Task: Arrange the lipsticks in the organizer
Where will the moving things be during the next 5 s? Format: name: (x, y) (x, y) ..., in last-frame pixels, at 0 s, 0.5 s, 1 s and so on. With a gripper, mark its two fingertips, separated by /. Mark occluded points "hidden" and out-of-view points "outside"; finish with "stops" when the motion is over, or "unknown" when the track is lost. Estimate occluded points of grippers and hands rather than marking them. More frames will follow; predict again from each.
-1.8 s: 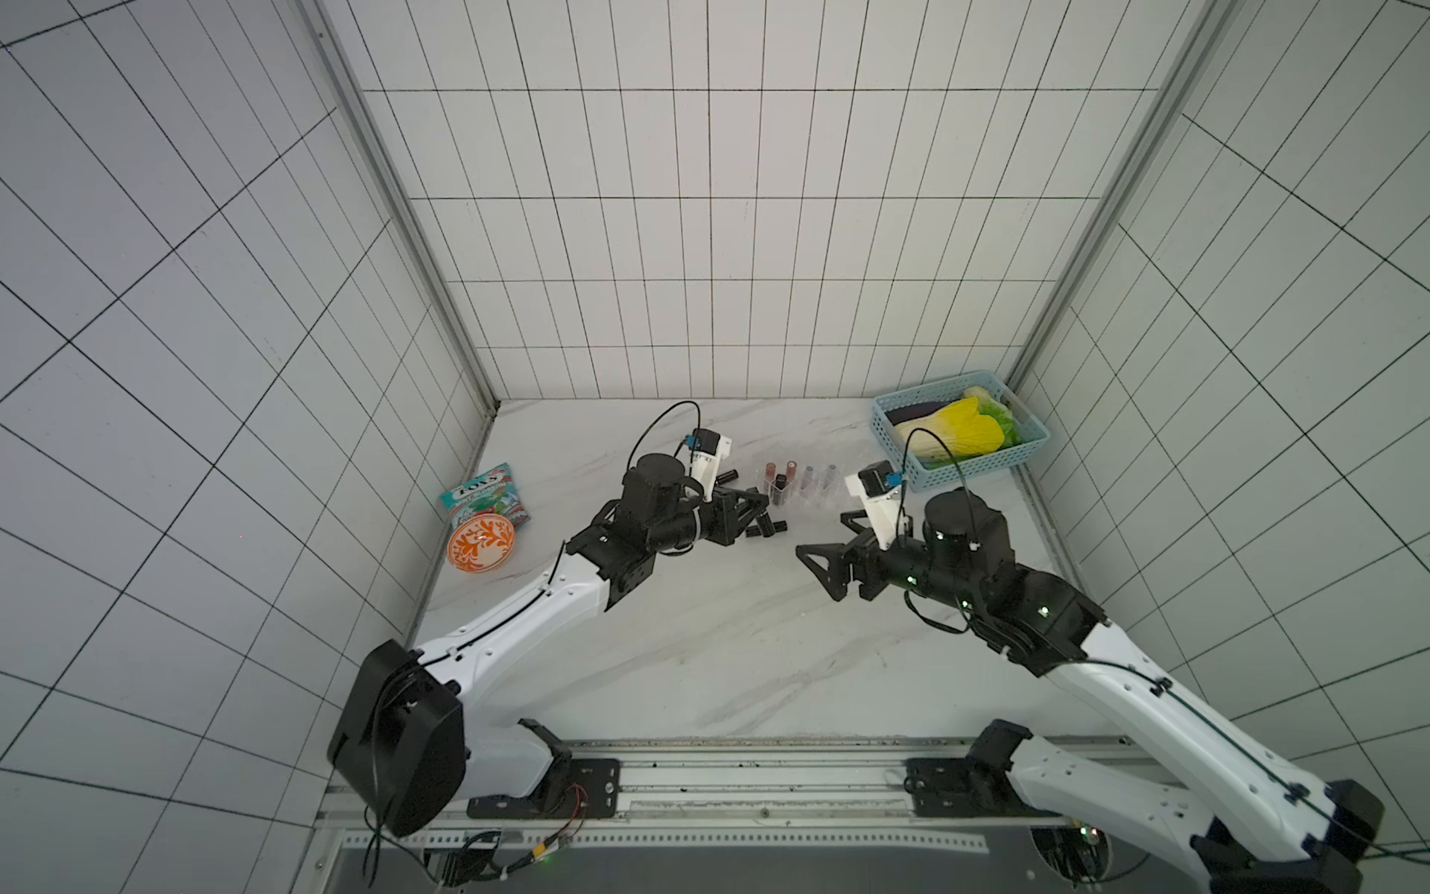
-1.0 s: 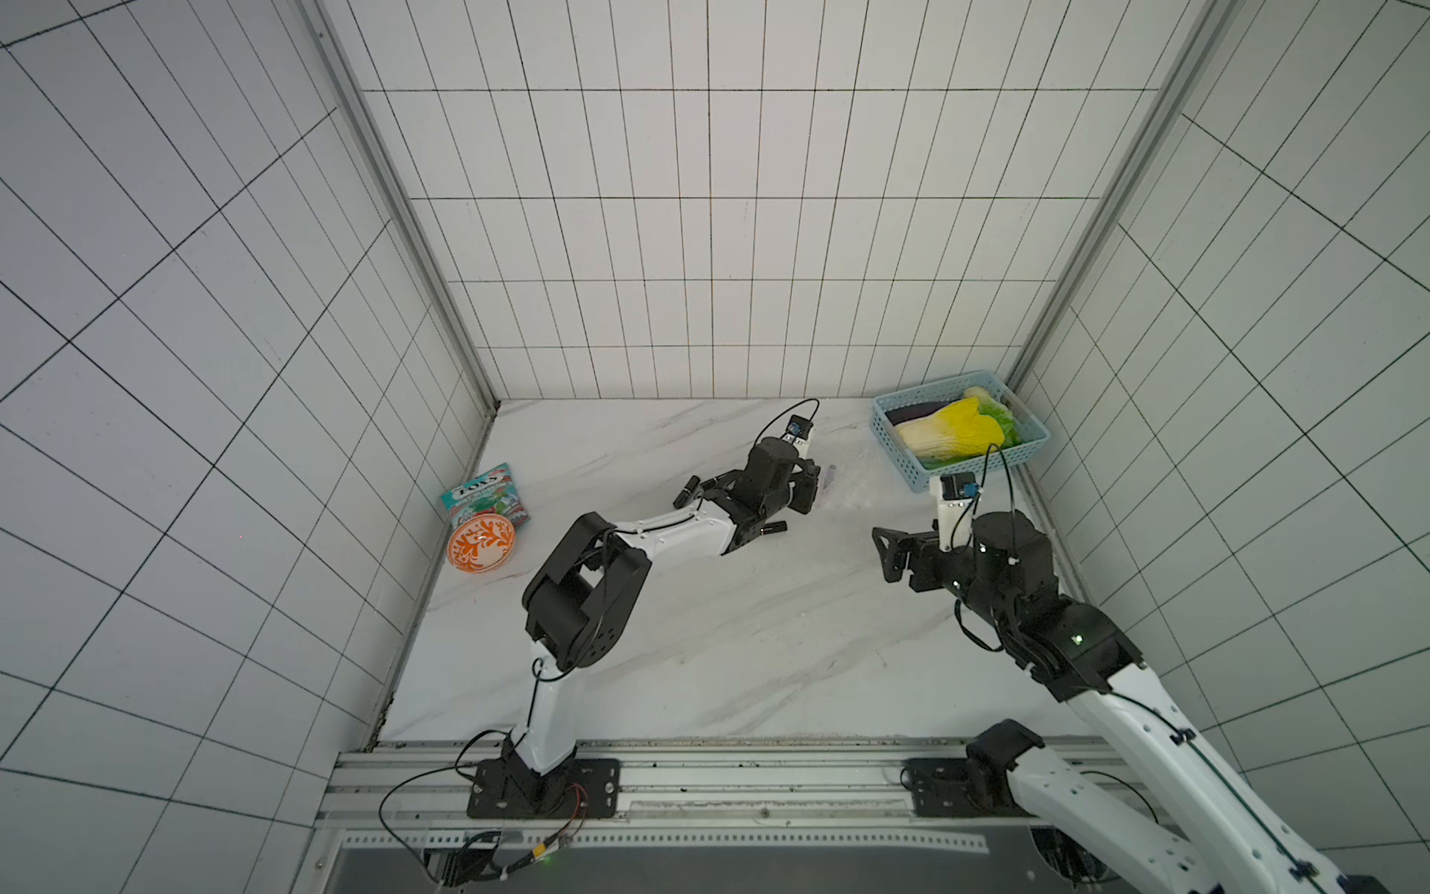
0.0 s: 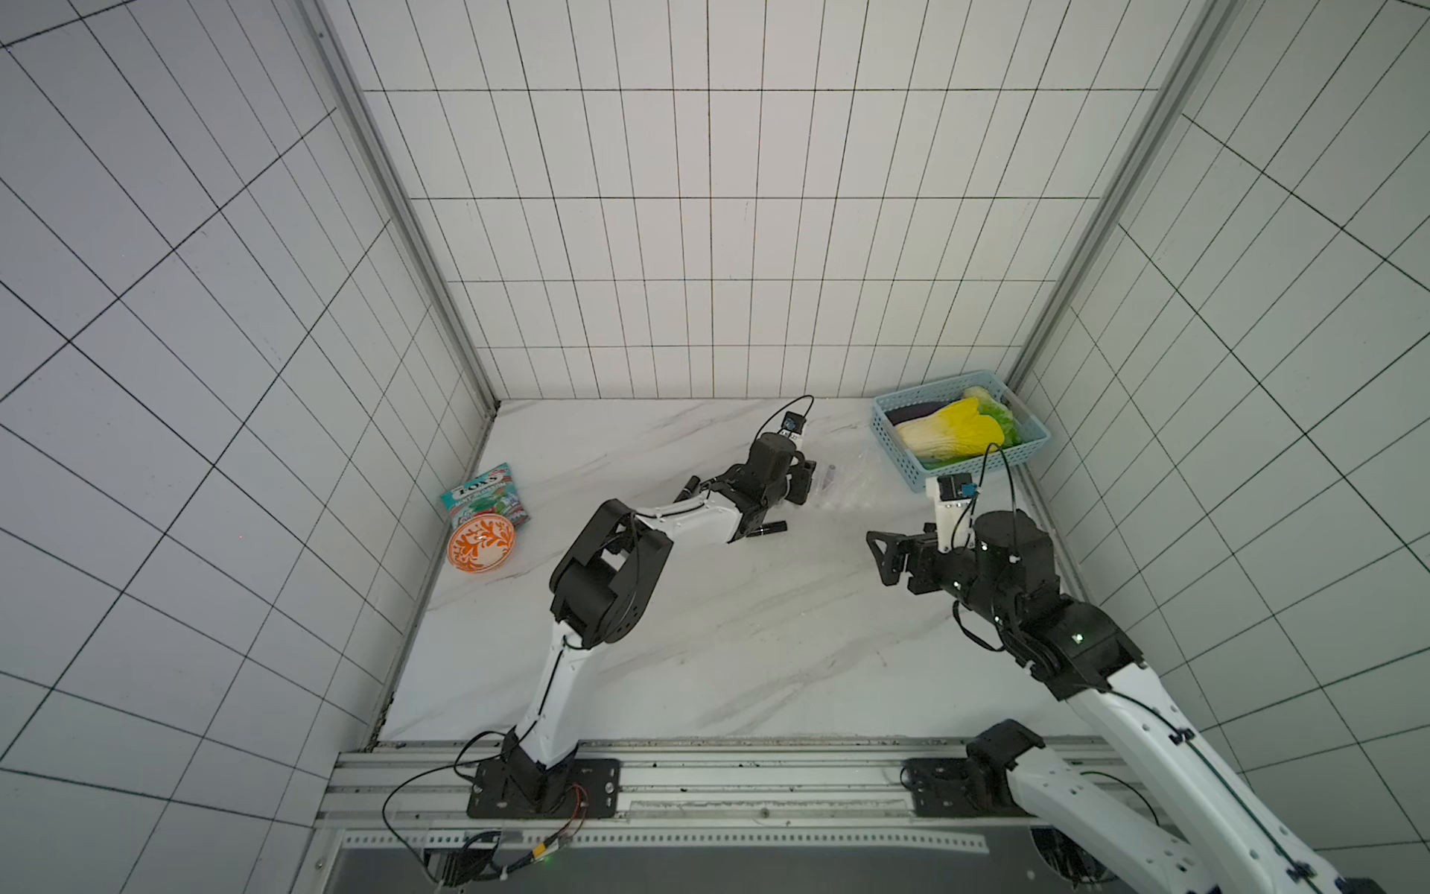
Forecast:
black lipstick: (686, 492) (686, 492) (686, 492) (686, 492) hidden hidden (686, 492) hidden hidden (755, 561) (766, 574)
robot's left gripper: (793, 459)/(813, 466) (772, 455)/(806, 466) (676, 444)/(707, 443) (637, 493)/(667, 491) (658, 502)/(694, 506) (668, 495)/(698, 500) (679, 500)/(692, 502) (679, 506)/(684, 507) (728, 533)/(734, 535) (739, 582)/(745, 585) (751, 598)/(756, 602)
robot's right gripper: (869, 535)/(925, 528) (869, 537)/(924, 530) (863, 540)/(916, 532) (859, 546)/(904, 538) (857, 549)/(900, 541) (858, 551)/(899, 543) (858, 554)/(899, 546) (860, 556)/(900, 549) (825, 527)/(858, 515) (804, 560)/(812, 544) (775, 576)/(773, 561)

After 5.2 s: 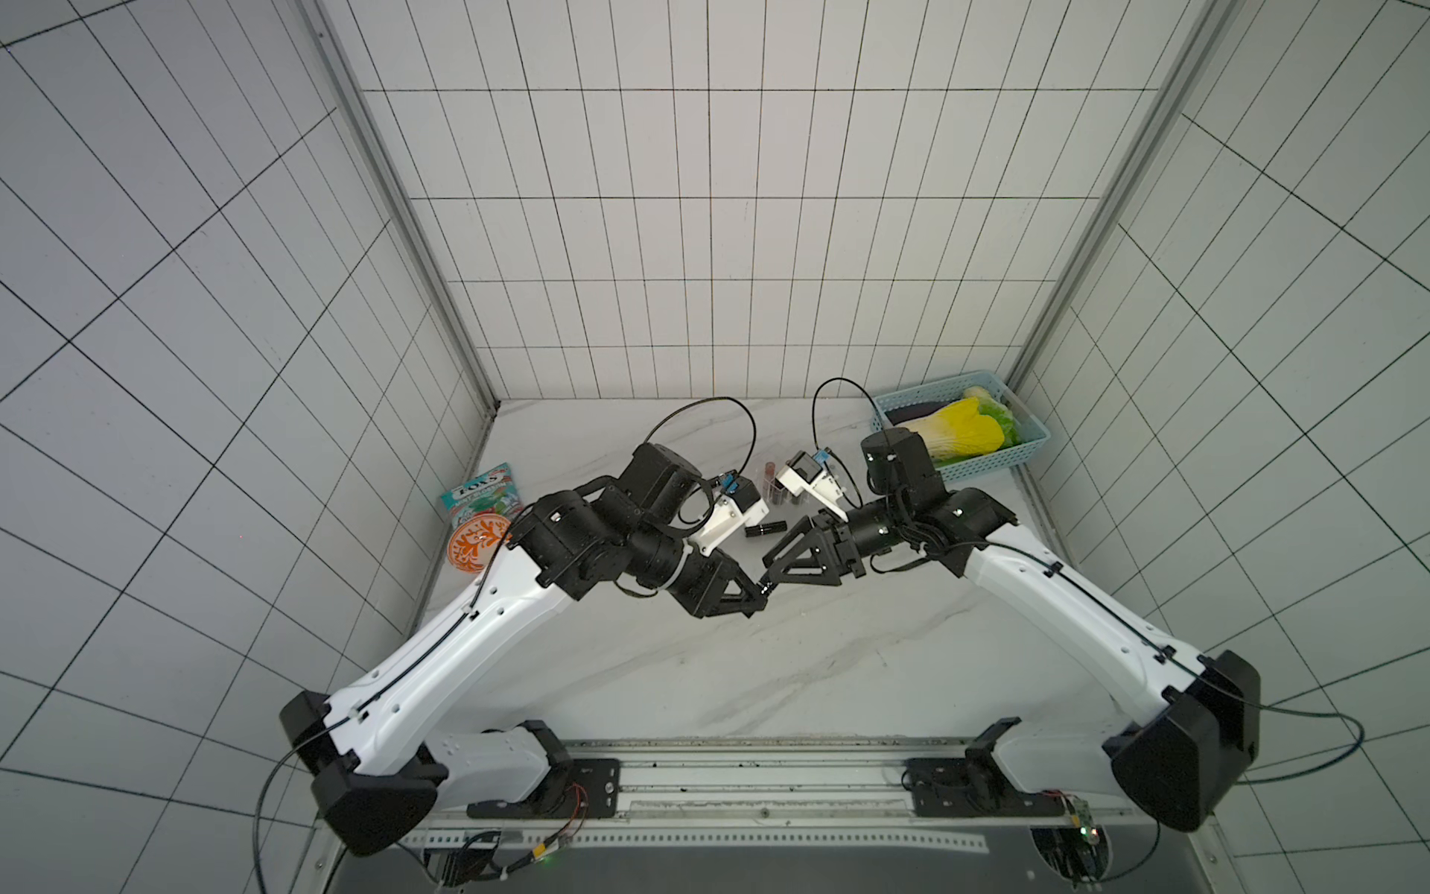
black lipstick: (771, 579) (773, 583) (773, 569) (773, 552) (793, 470) (789, 460) (786, 464) (806, 459) (822, 454) hidden hidden
robot's left gripper: (754, 598)/(759, 602) (757, 600)/(761, 604) (757, 592)/(761, 597) (725, 532)/(761, 560) (752, 465)/(776, 496) (770, 453)/(784, 480) (772, 455)/(777, 465) (760, 449)/(766, 453) (815, 465)/(823, 469) stops
robot's right gripper: (769, 574)/(765, 563) (768, 571)/(765, 565) (769, 581)/(766, 576) (786, 542)/(787, 535) (817, 464)/(814, 458) (814, 456)/(810, 451) (805, 461)/(801, 457) (862, 480)/(887, 465) (940, 505)/(1011, 505) (922, 514)/(992, 520) (918, 515)/(981, 521)

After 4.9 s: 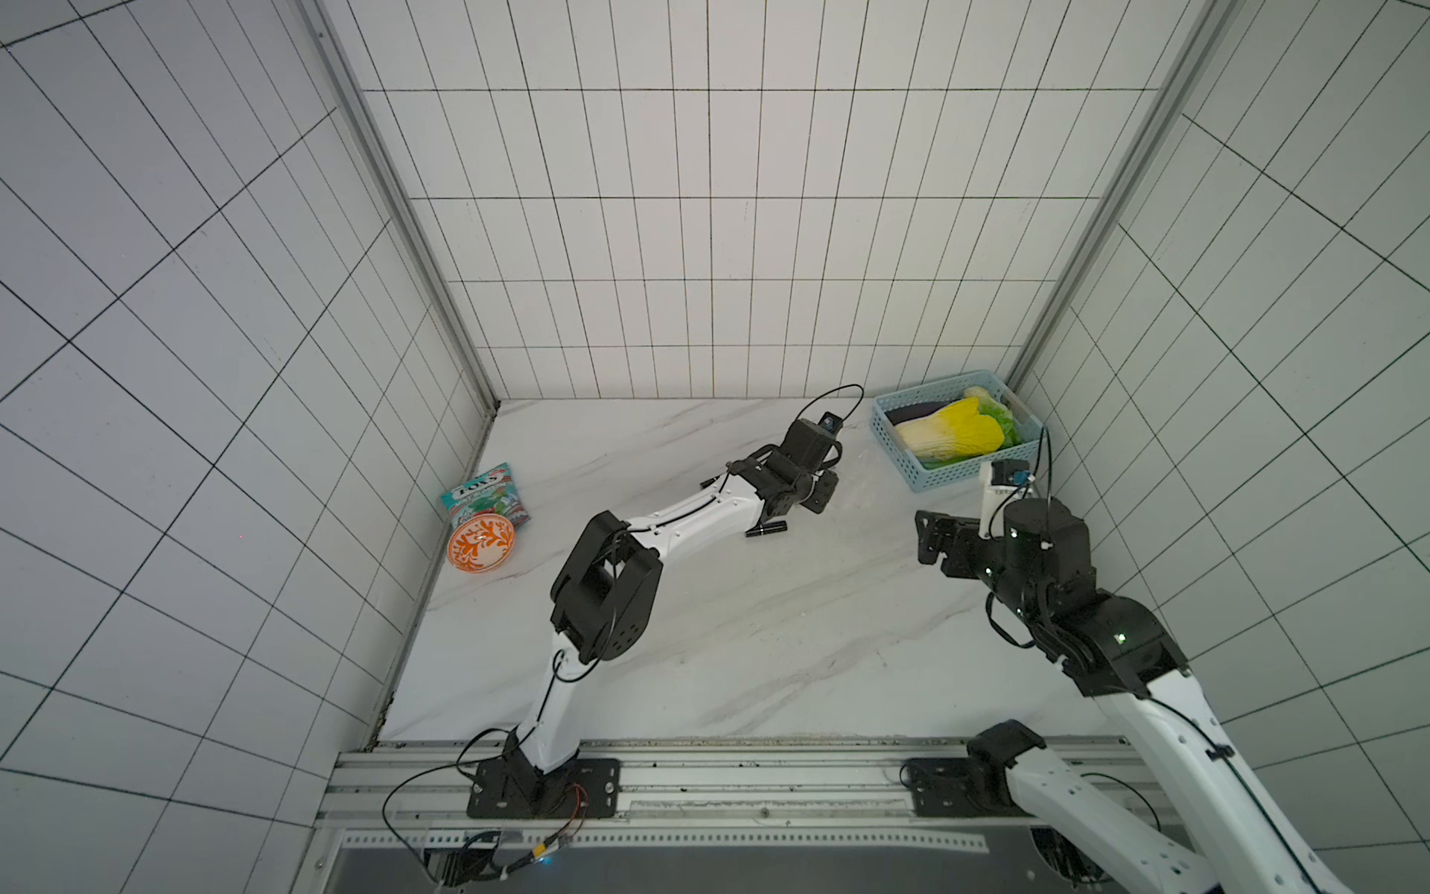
black lipstick: hidden hidden hidden (798, 525) (794, 528) hidden hidden hidden hidden (787, 550) (806, 555)
robot's left gripper: (817, 475)/(823, 478) (824, 466)/(830, 469) (821, 468)/(827, 471) (812, 466)/(833, 479) (780, 461)/(822, 482) (746, 514)/(776, 526) (778, 544)/(798, 553) (772, 537)/(796, 546) (789, 536)/(798, 540) (772, 556)/(779, 559) (802, 562)/(805, 567)
robot's right gripper: (919, 515)/(983, 521) (914, 517)/(976, 522) (915, 522)/(975, 527) (907, 525)/(966, 529) (892, 531)/(948, 533) (865, 542)/(911, 543) (875, 537)/(921, 539) (876, 537)/(922, 540) (879, 537)/(924, 539) (878, 536)/(920, 540) (831, 553)/(843, 544)

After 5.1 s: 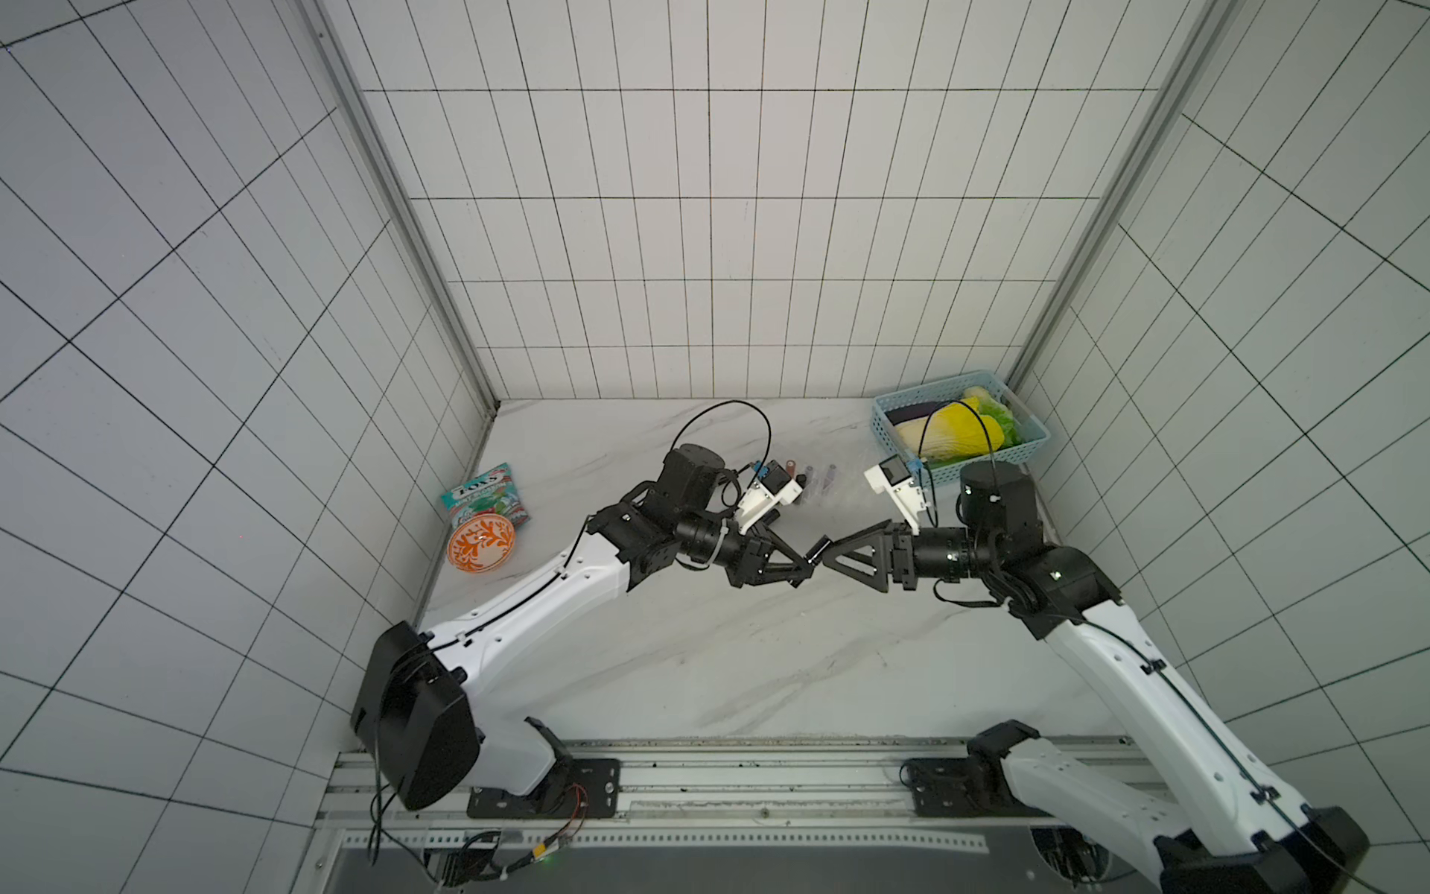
black lipstick: (811, 557) (811, 568) (842, 523) (844, 472) (833, 476) (822, 481) stops
robot's left gripper: (805, 566)/(807, 570) (806, 569)/(810, 576) (732, 506)/(769, 535) (698, 499)/(743, 518) (700, 502)/(743, 520) (701, 504)/(744, 522) (708, 518)/(745, 534) (735, 539)/(767, 555) (749, 524)/(778, 540) (748, 526)/(768, 537) (749, 538)/(755, 542)
robot's right gripper: (822, 558)/(833, 548) (811, 549)/(815, 544) (840, 509)/(850, 507) (840, 456)/(851, 454) (823, 457)/(834, 455) (815, 464)/(841, 460) (825, 441)/(865, 435) (852, 539)/(889, 533) (863, 549)/(899, 546) stops

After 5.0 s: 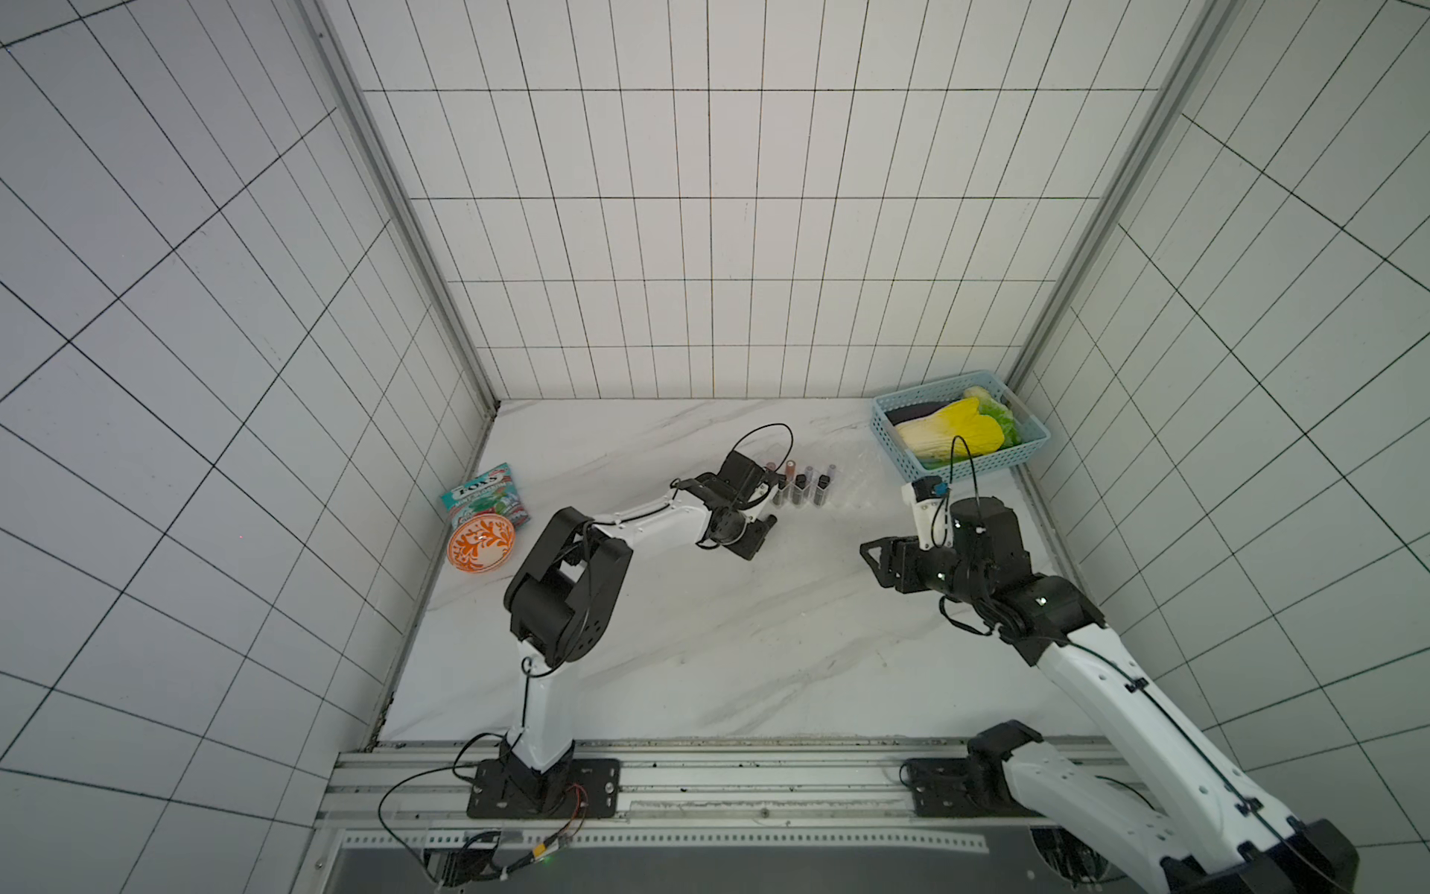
black lipstick: (762, 530) (759, 551) (755, 551) (751, 551) (747, 555) (747, 562) (748, 564) (747, 560) (746, 555) (760, 544) (786, 521)
robot's left gripper: (749, 538)/(756, 542) (757, 525)/(767, 531) (737, 554)/(763, 568) (741, 520)/(763, 530) (729, 530)/(749, 539) (711, 548)/(730, 557) (695, 549)/(714, 555) (694, 550)/(713, 555) (692, 552)/(710, 556) (689, 551)/(706, 556) (711, 526)/(730, 530)
robot's right gripper: (860, 549)/(894, 546) (840, 551)/(870, 548) (847, 552)/(879, 550) (828, 571)/(859, 566) (808, 590)/(840, 583) (776, 581)/(812, 576) (749, 562)/(788, 561) (740, 563)/(775, 563) (733, 550)/(759, 550) (745, 550)/(755, 550) (781, 518)/(792, 517)

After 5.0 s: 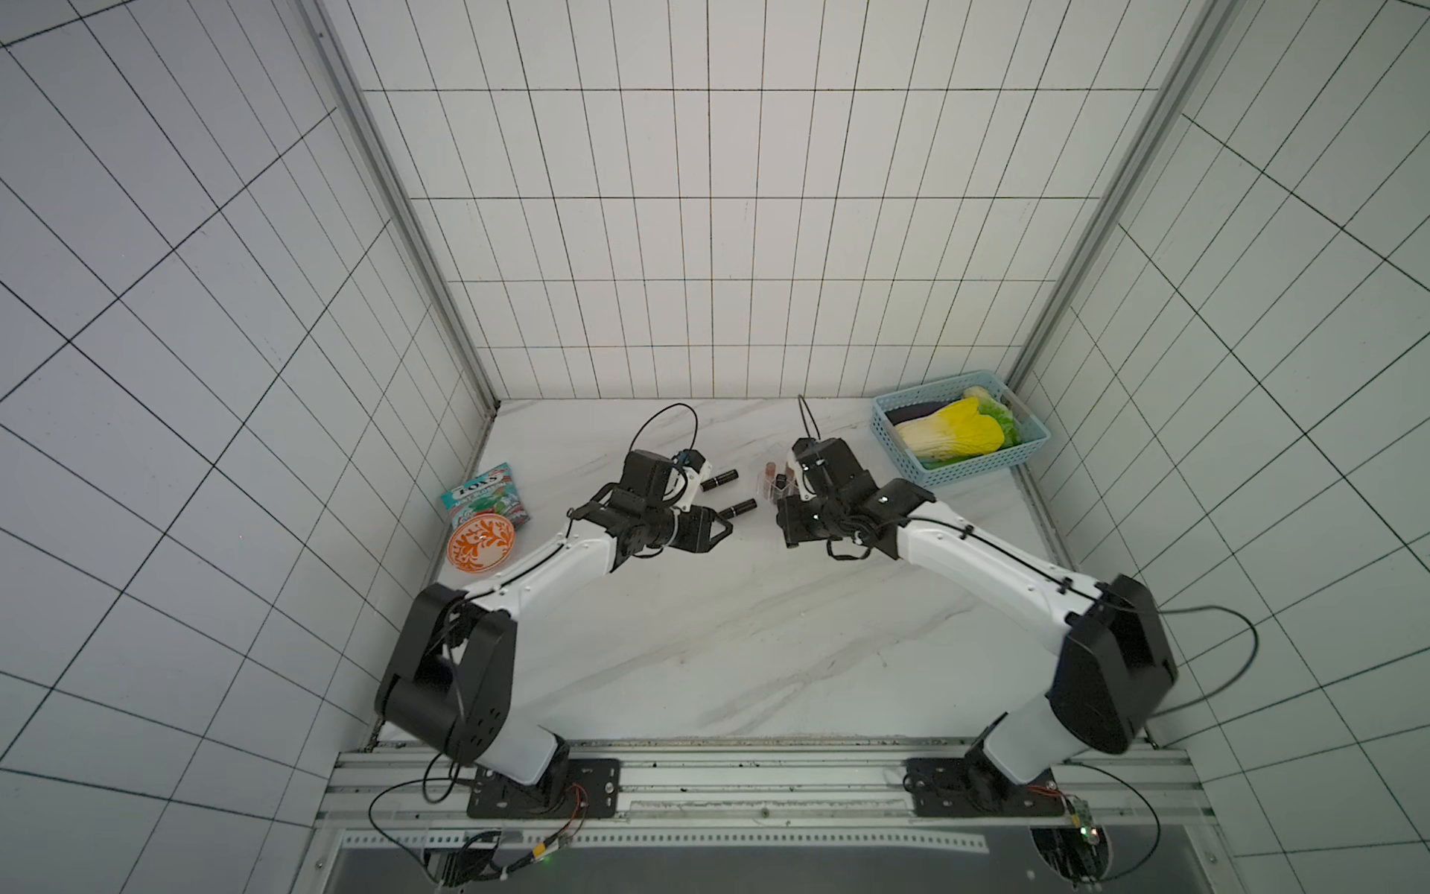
black lipstick: (786, 521) (789, 523) (788, 515) (786, 522) (792, 537) (804, 542) (838, 512) (852, 489) (846, 471) stops
robot's left gripper: (711, 526)/(730, 530) (775, 509)/(786, 528) (797, 534)/(802, 547) (798, 543)/(800, 547) (802, 568)/(803, 573) (806, 580)/(806, 585) (763, 520)/(790, 546) (697, 505)/(741, 515) (696, 513)/(739, 523) stops
robot's right gripper: (781, 518)/(792, 517) (780, 518)/(788, 517) (778, 509)/(785, 508) (776, 526)/(798, 519) (784, 539)/(804, 529) (792, 527)/(796, 525) (845, 489)/(854, 487) (850, 463)/(861, 462) (850, 449)/(860, 448) (844, 448)/(854, 448) (834, 452)/(860, 451)

